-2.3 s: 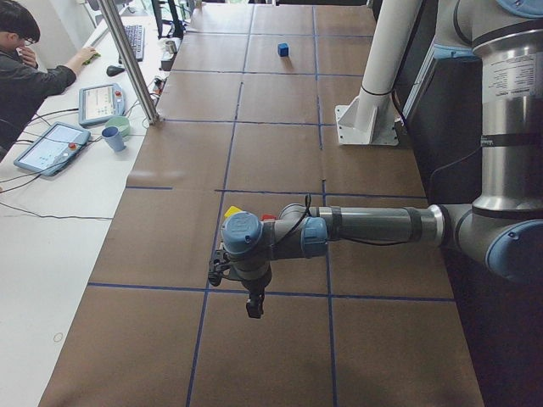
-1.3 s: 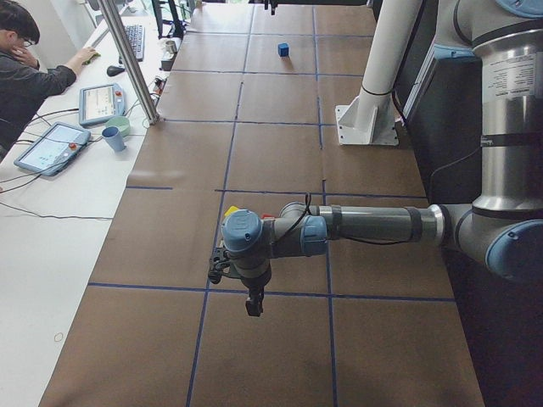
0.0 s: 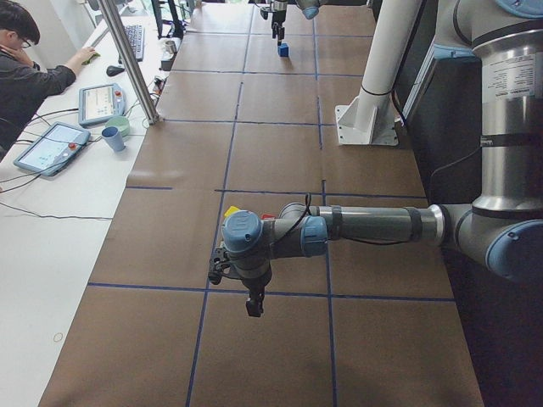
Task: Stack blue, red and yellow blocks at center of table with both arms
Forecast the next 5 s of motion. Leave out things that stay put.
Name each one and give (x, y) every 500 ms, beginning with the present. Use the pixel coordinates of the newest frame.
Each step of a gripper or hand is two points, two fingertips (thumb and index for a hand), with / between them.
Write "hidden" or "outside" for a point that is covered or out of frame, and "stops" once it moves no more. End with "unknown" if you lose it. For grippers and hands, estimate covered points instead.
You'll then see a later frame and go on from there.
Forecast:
blue block: (283, 50) (283, 50) (283, 50) (281, 47) (274, 58) (266, 77) (263, 104) (264, 115) (266, 118) stops
hand on the left: (10, 51)/(3, 47) (20, 52)/(16, 46) (30, 53)/(29, 45) outside outside outside outside outside outside outside outside
robot's right gripper: (279, 49)/(274, 42) (283, 51)/(278, 44) (285, 53)/(280, 47) (283, 52)/(280, 48) (273, 54)/(271, 50) (266, 80)/(265, 75) (261, 112)/(262, 105) (265, 121)/(266, 114) (268, 125)/(268, 118) (266, 126)/(267, 115) (259, 109)/(260, 98)

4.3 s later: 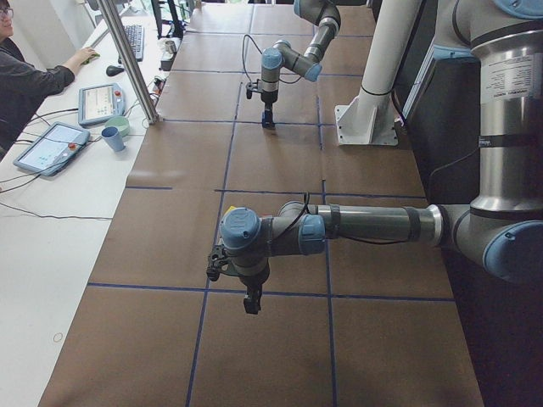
red block: (268, 225) (268, 225) (268, 225) (268, 225) (268, 225) (268, 225) (268, 225) (268, 225) (268, 225) (270, 202) (274, 168)
robot's left gripper: (258, 308)/(264, 277) (257, 307)/(263, 277) (252, 302)/(260, 272) (214, 273)/(230, 248) (220, 246)/(236, 225) (239, 227)/(248, 206) (252, 228)/(260, 207) (260, 232)/(267, 212) (264, 232)/(271, 214) (262, 225)/(267, 214) (263, 196)/(266, 184)
robot's right gripper: (267, 128)/(268, 116) (262, 118)/(263, 107) (249, 88)/(249, 77) (243, 51)/(239, 41) (262, 14)/(255, 6) (280, 7)/(273, 0) stops

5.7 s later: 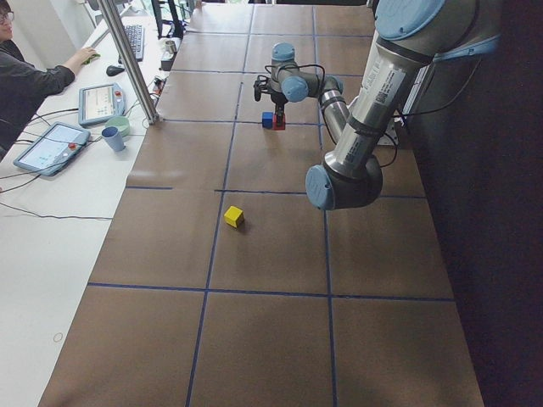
red block: (278, 122) (276, 116) (274, 109) (271, 106) (268, 107) stops
hand on the right: (89, 48)/(97, 50) (89, 48)/(97, 50) (89, 48)/(97, 50) (85, 46)/(92, 48) (73, 39)/(80, 41) (54, 41)/(58, 40) (36, 46)/(38, 41) (28, 45)/(29, 39) (23, 45)/(24, 37) stops
robot's left gripper: (278, 128)/(278, 119) (278, 112)/(278, 104) (274, 110)/(274, 102) (272, 110)/(271, 102) (267, 111)/(266, 104) (267, 113)/(266, 106) (268, 114)/(267, 107) (268, 114)/(267, 107) (268, 115)/(267, 107) (267, 116)/(266, 102) (264, 114)/(265, 100)

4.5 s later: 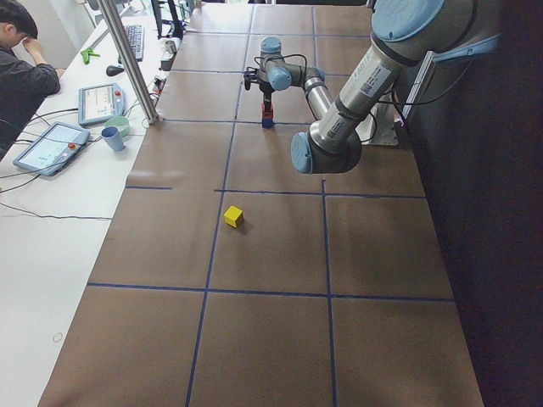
yellow block: (233, 216) (233, 216) (233, 216) (233, 216) (233, 216) (233, 216) (233, 216) (233, 216) (233, 206) (231, 177) (235, 145)
robot's left gripper: (267, 116)/(266, 102) (264, 114)/(265, 100) (245, 145)/(252, 131) (227, 188)/(240, 172) (221, 213)/(234, 196) (222, 220)/(233, 202) (229, 222)/(239, 204) (232, 224)/(243, 206) (234, 219)/(241, 207) (227, 193)/(232, 183) (235, 151)/(236, 140)

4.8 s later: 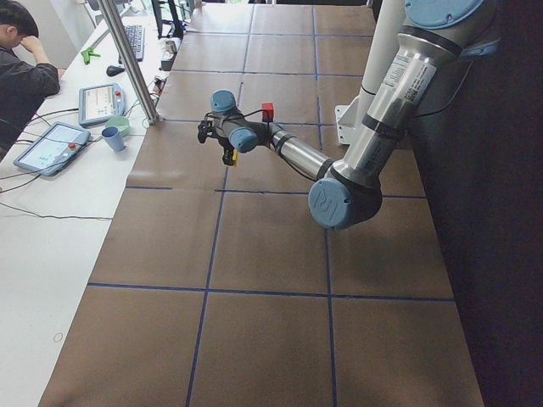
yellow block: (230, 157) (246, 121) (261, 103) (264, 98) (264, 98) stops
robot's left gripper: (231, 166)/(233, 155) (247, 127)/(246, 117) (265, 108)/(264, 99) (267, 103)/(265, 95) (266, 104)/(264, 96) (267, 106)/(265, 99) (268, 106)/(267, 99) (270, 106)/(268, 99) (270, 106)/(269, 99) (270, 106)/(268, 96) (268, 102)/(268, 89)

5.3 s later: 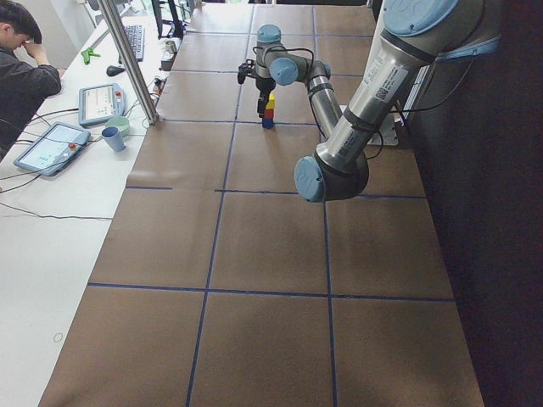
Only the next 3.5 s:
robot's left gripper: (262, 118)/(266, 103) (238, 166)/(249, 151) (239, 232)/(251, 209) (263, 279)/(270, 252) (270, 292)/(274, 263) stops

